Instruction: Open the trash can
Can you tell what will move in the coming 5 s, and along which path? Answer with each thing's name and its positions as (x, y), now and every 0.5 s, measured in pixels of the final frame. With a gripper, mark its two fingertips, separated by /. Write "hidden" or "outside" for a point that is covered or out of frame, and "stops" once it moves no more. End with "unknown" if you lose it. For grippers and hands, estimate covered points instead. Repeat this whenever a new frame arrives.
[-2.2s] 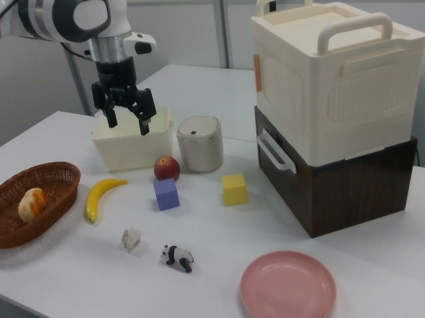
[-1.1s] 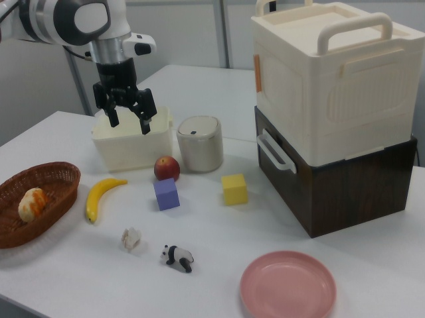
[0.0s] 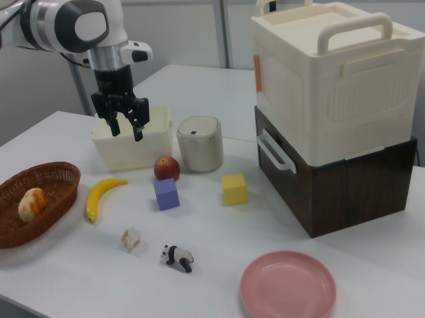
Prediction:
gripper: (140, 140)/(119, 135) (134, 136)/(134, 136) (161, 123)/(160, 123) (184, 120)/(184, 120) (199, 120)/(199, 120) (200, 123)/(200, 123) (196, 130)/(196, 130) (195, 130)/(194, 129) (198, 126)/(198, 126) stops

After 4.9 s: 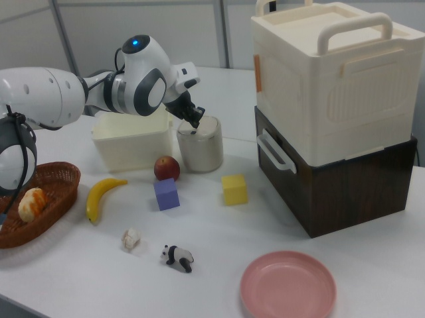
white trash can: (200, 144) (200, 144) (200, 144) (200, 144) (200, 144) (199, 143) (199, 141) (199, 133) stops
gripper: (199, 127)/(198, 127) (197, 127)/(197, 127) (197, 129)/(197, 129) (197, 130)/(197, 129) (194, 130)/(194, 130) (194, 130)/(194, 130) (196, 122)/(196, 122) (184, 117)/(183, 117) (151, 129)/(150, 129) (146, 128)/(139, 128) (153, 134)/(123, 130)

